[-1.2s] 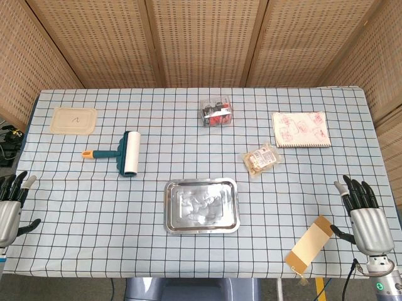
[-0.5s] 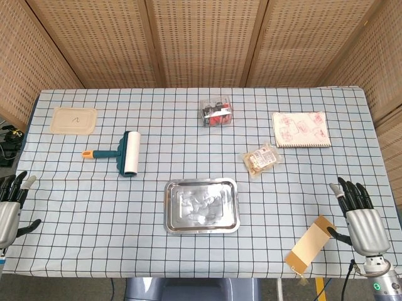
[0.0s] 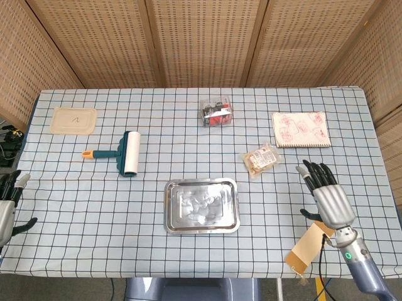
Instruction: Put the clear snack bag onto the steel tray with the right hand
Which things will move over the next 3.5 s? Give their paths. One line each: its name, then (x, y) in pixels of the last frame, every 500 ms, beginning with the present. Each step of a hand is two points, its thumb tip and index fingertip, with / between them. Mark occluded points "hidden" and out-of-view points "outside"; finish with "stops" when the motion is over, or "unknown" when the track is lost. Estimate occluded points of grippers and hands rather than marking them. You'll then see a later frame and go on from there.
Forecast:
clear snack bag: (261, 160) (261, 160) (261, 160) (261, 160) (240, 170) (206, 194) (192, 207) (193, 208)
left hand: (36, 219)/(29, 176) (31, 217)/(22, 173) (30, 215)/(19, 172) (30, 214)/(19, 171) (30, 214)/(18, 171) (27, 214)/(14, 171) (27, 215)/(13, 172) (29, 216)/(17, 172)
right hand: (301, 211)/(297, 167) (271, 183)/(263, 144) (266, 179)/(256, 145) (259, 175)/(252, 149) (239, 181)/(231, 159) (209, 208)/(196, 182) (217, 209)/(201, 177) (251, 188)/(237, 149)

